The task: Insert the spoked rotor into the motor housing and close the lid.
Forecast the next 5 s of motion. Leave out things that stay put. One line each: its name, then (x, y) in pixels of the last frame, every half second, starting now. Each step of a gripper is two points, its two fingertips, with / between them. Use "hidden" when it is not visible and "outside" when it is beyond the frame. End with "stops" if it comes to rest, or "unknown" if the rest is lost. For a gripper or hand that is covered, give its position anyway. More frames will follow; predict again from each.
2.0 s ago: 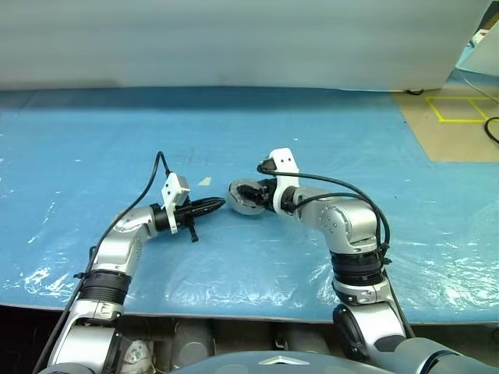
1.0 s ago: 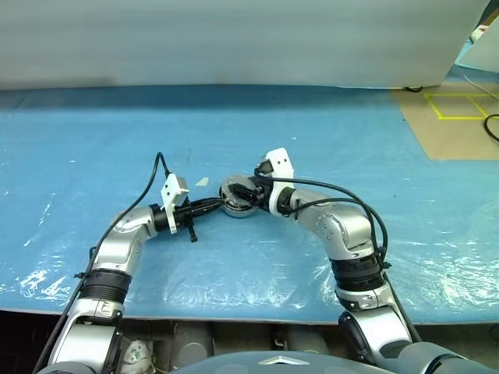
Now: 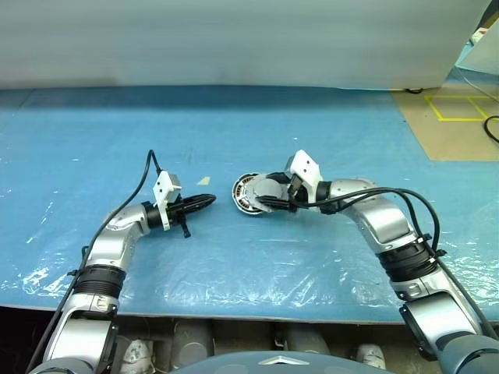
round gray lid: (264, 193) (266, 200) (246, 211) (235, 209) (231, 211) (233, 216) (233, 219) (235, 221) stops
round motor housing: (253, 194) (255, 204) (241, 216) (233, 213) (231, 214) (233, 220) (233, 223) (235, 224) stops
left gripper: (216, 198)/(214, 196) (217, 199)/(214, 197) (216, 201)/(214, 198) (213, 200)/(211, 199) (207, 200)/(204, 198) (210, 203)/(207, 200) (213, 205)/(211, 204) (211, 212)/(208, 210) (208, 217)/(206, 215) (212, 217)/(210, 215) (217, 217)/(214, 215)
right gripper: (255, 199)/(265, 177) (261, 206)/(264, 183) (238, 221)/(241, 193) (225, 217)/(232, 192) (219, 218)/(228, 193) (221, 225)/(229, 199) (222, 226)/(229, 201) (225, 229)/(230, 203) (229, 232)/(231, 205) (227, 233)/(229, 206) (225, 235)/(228, 207)

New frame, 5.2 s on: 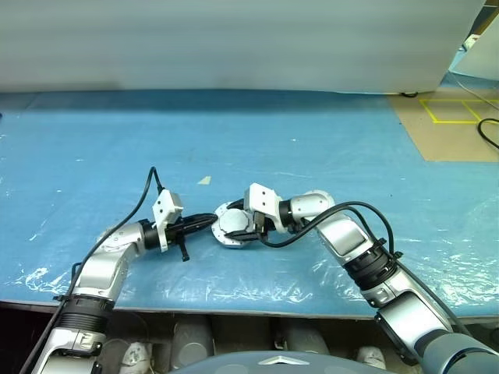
round gray lid: (234, 224) (234, 223) (238, 220) (245, 222) (242, 219) (242, 217) (240, 216) (238, 216) (236, 215) (233, 214) (230, 211)
round motor housing: (234, 227) (234, 226) (237, 225) (242, 227) (241, 223) (240, 222) (239, 221) (237, 220) (236, 219) (233, 217) (230, 214)
left gripper: (218, 217)/(215, 215) (220, 216)/(217, 216) (221, 217)/(218, 217) (220, 223)/(218, 222) (216, 220)/(214, 219) (213, 217)/(211, 215) (212, 214)/(210, 212) (217, 208)/(214, 206) (211, 215)/(209, 214) (206, 218)/(203, 217) (205, 218)/(202, 216)
right gripper: (224, 235)/(227, 207) (224, 234)/(228, 205) (229, 228)/(237, 197) (235, 230)/(242, 198) (224, 227)/(232, 195) (235, 226)/(240, 199) (232, 225)/(238, 199) (228, 223)/(236, 199) (226, 221)/(235, 197) (222, 219)/(233, 196) (218, 214)/(233, 193)

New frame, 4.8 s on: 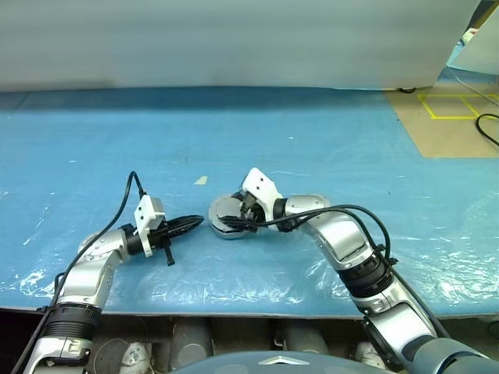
left gripper: (204, 218)/(202, 217) (205, 217)/(203, 215) (206, 215)/(203, 214) (206, 213)/(204, 212) (207, 212)/(205, 211) (207, 213)/(205, 211) (215, 211)/(213, 211) (219, 211)/(216, 210) (219, 211)/(216, 210) (217, 210)/(214, 210) (215, 209)/(213, 210)
right gripper: (218, 218)/(232, 196) (218, 208)/(234, 188) (218, 214)/(233, 191) (226, 218)/(235, 192) (221, 219)/(231, 195) (218, 221)/(230, 197) (221, 223)/(231, 198) (221, 225)/(233, 197) (223, 224)/(235, 198) (230, 219)/(239, 205) (237, 215)/(242, 212)

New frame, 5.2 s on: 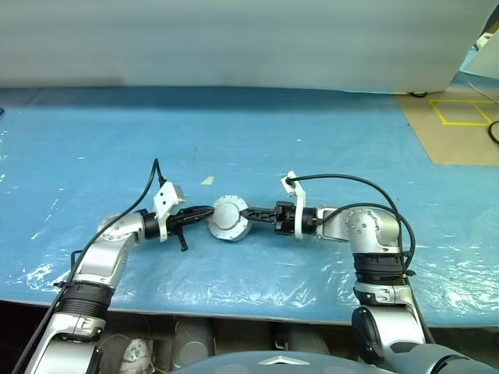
round gray lid: (228, 217) (229, 197) (231, 169) (230, 151) (223, 155) (221, 154) (220, 149) (185, 150) (150, 150) (133, 150) (117, 157)
round motor housing: (229, 220) (230, 200) (232, 173) (231, 155) (224, 160) (221, 159) (221, 154) (186, 154) (152, 154) (135, 154) (119, 161)
left gripper: (214, 209)/(212, 210) (215, 194)/(212, 199) (213, 179)/(210, 187) (217, 165)/(213, 175) (223, 159)/(218, 171) (229, 157)/(224, 170) (227, 152)/(222, 169) (193, 150)/(191, 164) (159, 149)/(161, 160) (143, 148)/(145, 158) (115, 151)/(123, 160)
right gripper: (239, 213)/(244, 215) (244, 197)/(247, 201) (246, 172)/(250, 179) (246, 156)/(249, 165) (238, 161)/(242, 170) (236, 161)/(240, 171) (241, 157)/(244, 167) (236, 155)/(238, 166) (232, 153)/(231, 165) (228, 154)/(228, 165) (227, 157)/(228, 167)

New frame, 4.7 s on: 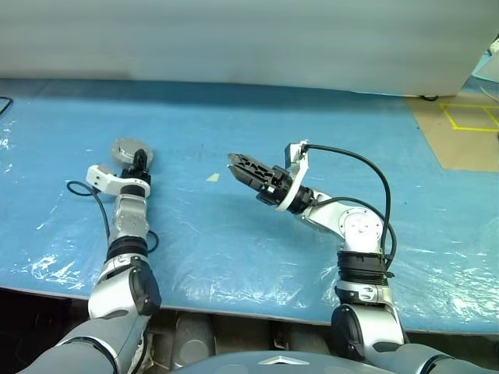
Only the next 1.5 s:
round gray lid: (131, 151) (108, 161) (115, 158) (106, 161)
round motor housing: (133, 155) (111, 164) (117, 162) (108, 166)
left gripper: (140, 149)/(143, 158) (98, 152)/(109, 161) (81, 121)/(111, 109) (223, 178)/(206, 157)
right gripper: (228, 155)/(228, 165) (227, 158)/(228, 168) (225, 167)/(228, 171) (255, 170)/(277, 154)

